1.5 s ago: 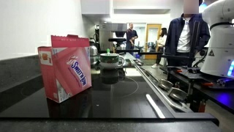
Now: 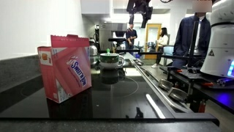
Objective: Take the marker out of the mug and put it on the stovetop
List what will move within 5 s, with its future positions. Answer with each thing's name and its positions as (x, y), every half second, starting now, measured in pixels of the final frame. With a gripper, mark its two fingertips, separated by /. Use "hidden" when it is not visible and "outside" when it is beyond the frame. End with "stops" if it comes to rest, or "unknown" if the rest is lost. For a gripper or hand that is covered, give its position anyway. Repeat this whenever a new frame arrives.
green and white marker: (109, 57) (109, 57) (109, 57) (109, 57) (109, 57) (109, 57) (109, 57) (111, 52) (111, 47) (110, 51) (109, 62)
gripper: (142, 28)/(131, 24) (129, 40)/(121, 39) (121, 49)/(113, 49) (116, 53)/(108, 53) (115, 56)/(107, 57) (115, 57)/(107, 58) (111, 59)/(107, 59) (112, 55)/(109, 56) (113, 41)/(110, 41) (107, 42)/(104, 41) (107, 62)/(104, 61)

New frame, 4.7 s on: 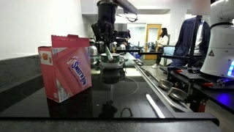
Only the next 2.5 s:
green and white marker: (109, 53) (109, 69) (111, 75) (113, 79) (109, 79) (110, 80)
gripper: (106, 51)/(103, 51) (107, 69)/(104, 69) (112, 77)/(109, 78) (113, 76)/(107, 78) (109, 68)/(93, 70) (106, 59)/(91, 60)

